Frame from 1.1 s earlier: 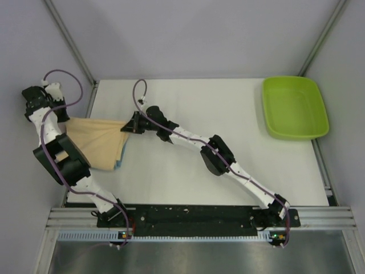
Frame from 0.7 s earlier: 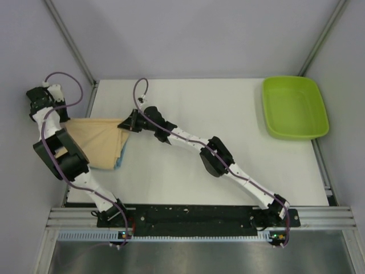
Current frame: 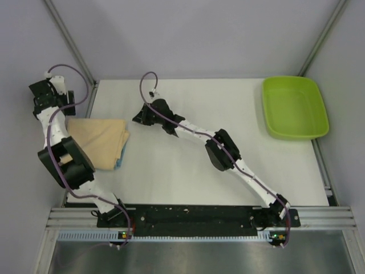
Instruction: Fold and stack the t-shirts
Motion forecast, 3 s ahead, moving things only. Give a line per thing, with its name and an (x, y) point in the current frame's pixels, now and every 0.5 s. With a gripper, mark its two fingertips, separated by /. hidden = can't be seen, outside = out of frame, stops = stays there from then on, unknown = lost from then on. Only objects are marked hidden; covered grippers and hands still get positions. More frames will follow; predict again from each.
robot's left gripper: (55, 111)/(72, 111) (75, 125)/(75, 125) (72, 118)/(74, 118) (63, 117)/(72, 117) (117, 120)/(133, 128) (142, 123)/(157, 130) (145, 129)/(160, 135)
robot's right gripper: (132, 120)/(133, 121) (111, 135)/(112, 135) (121, 157)/(121, 157) (127, 158)/(131, 157) (171, 119)/(186, 113) (234, 117)/(254, 114) (245, 130)/(266, 129)

